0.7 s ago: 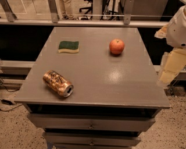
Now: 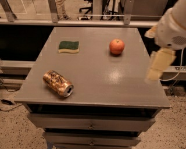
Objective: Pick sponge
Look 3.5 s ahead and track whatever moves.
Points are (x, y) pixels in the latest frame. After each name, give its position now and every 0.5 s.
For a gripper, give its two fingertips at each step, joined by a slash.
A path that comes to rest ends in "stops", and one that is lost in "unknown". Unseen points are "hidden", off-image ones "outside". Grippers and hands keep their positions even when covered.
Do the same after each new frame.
robot gripper: (149, 82)/(146, 35) (118, 73)/(119, 32) (101, 68)/(104, 32) (91, 65)/(95, 32) (81, 61)/(87, 32) (72, 57)/(79, 31) (68, 54)/(75, 33) (70, 50)/(74, 38)

